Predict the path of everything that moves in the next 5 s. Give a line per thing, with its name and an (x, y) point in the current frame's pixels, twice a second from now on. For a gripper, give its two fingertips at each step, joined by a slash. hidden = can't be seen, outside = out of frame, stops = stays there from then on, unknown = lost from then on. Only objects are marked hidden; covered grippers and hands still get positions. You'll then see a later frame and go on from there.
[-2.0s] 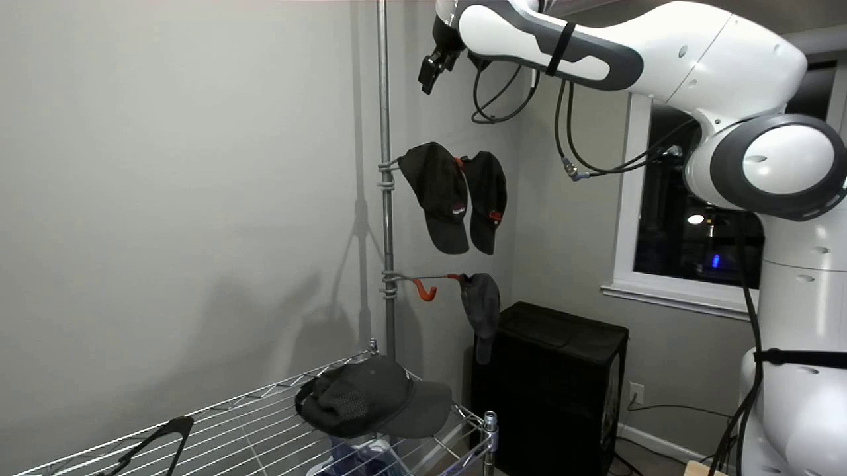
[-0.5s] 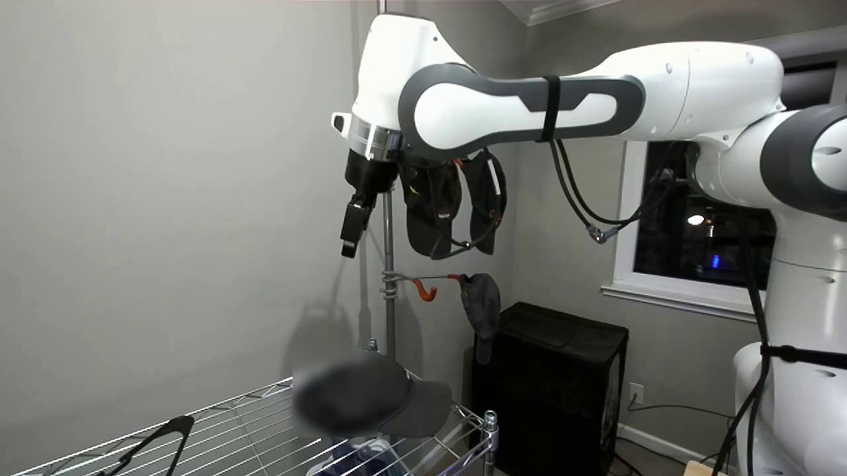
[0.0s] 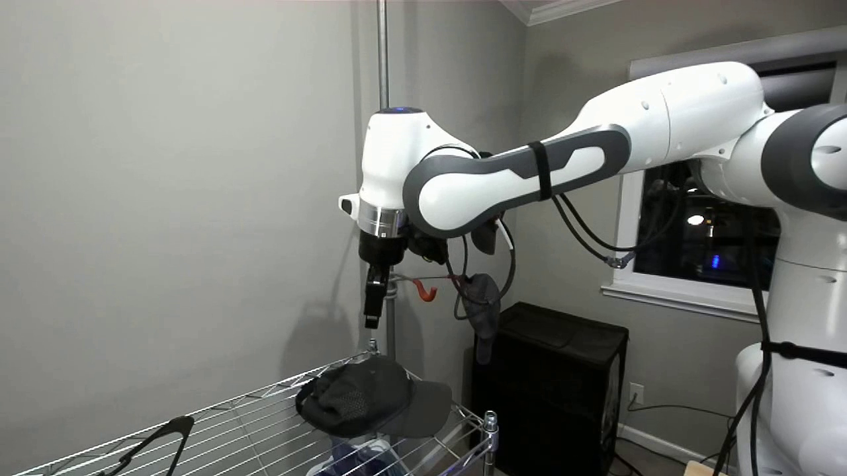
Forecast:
gripper: (377, 295)/(371, 324) (380, 316)/(380, 347) (380, 302)/(381, 333) (372, 303)/(373, 335) (323, 355)/(329, 397) (327, 371)/(333, 412) (342, 386)/(349, 421) (350, 402)/(354, 418) (353, 406)/(354, 407) (354, 336)/(354, 337) (351, 304)/(350, 313)

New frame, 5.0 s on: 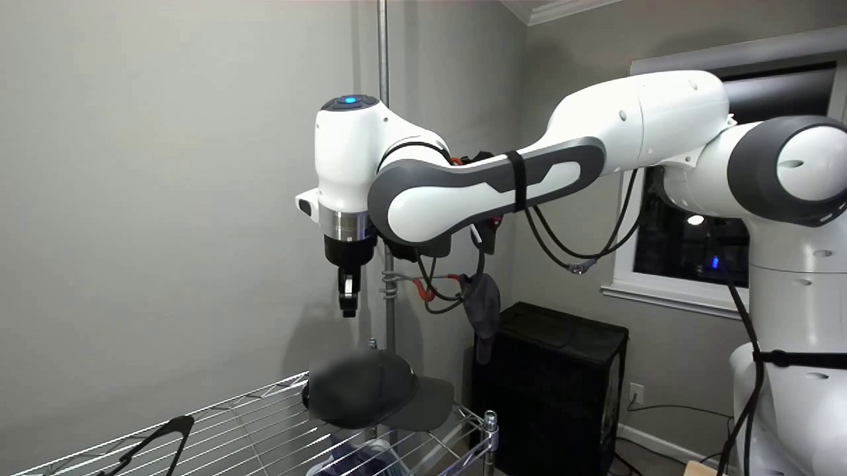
dark gray baseball cap: (376, 393) (376, 393) (376, 393) (377, 394) (380, 387) (389, 325) (402, 292) (423, 279) (439, 288) (444, 289) (443, 280)
gripper: (351, 304)/(350, 313) (342, 351)/(342, 381) (349, 372)/(351, 411) (356, 393)/(357, 413) (360, 387)/(360, 388) (370, 319)/(370, 319) (381, 272)/(381, 273) (400, 269)/(400, 269) (419, 277)/(419, 277) (424, 277)/(424, 277) (433, 261)/(433, 262)

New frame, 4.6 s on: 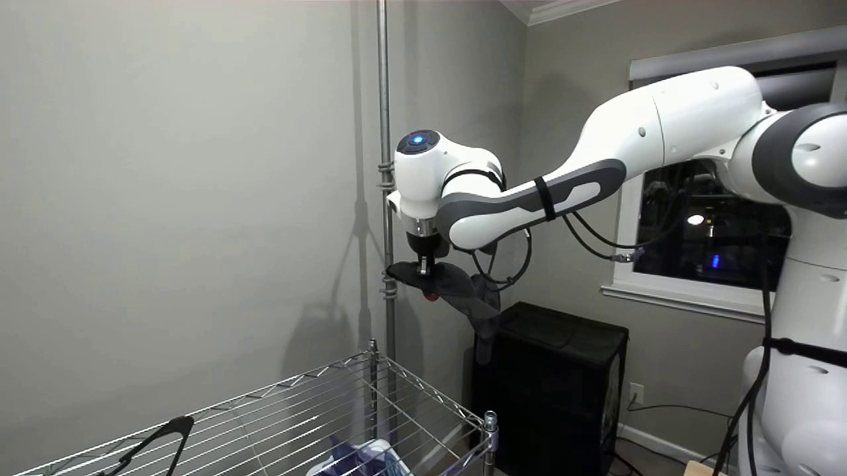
dark gray baseball cap: (445, 288) (443, 278) (443, 272) (452, 296) (451, 315) (443, 327) (435, 332) stops
gripper: (429, 275)/(429, 275) (431, 259)/(431, 259) (429, 249)/(429, 250) (436, 280)/(436, 280) (439, 294)/(439, 295) (444, 307)/(440, 317) (445, 305)/(437, 327) (435, 309)/(426, 335) (418, 315)/(410, 343) (389, 314)/(381, 345) (382, 313)/(373, 345)

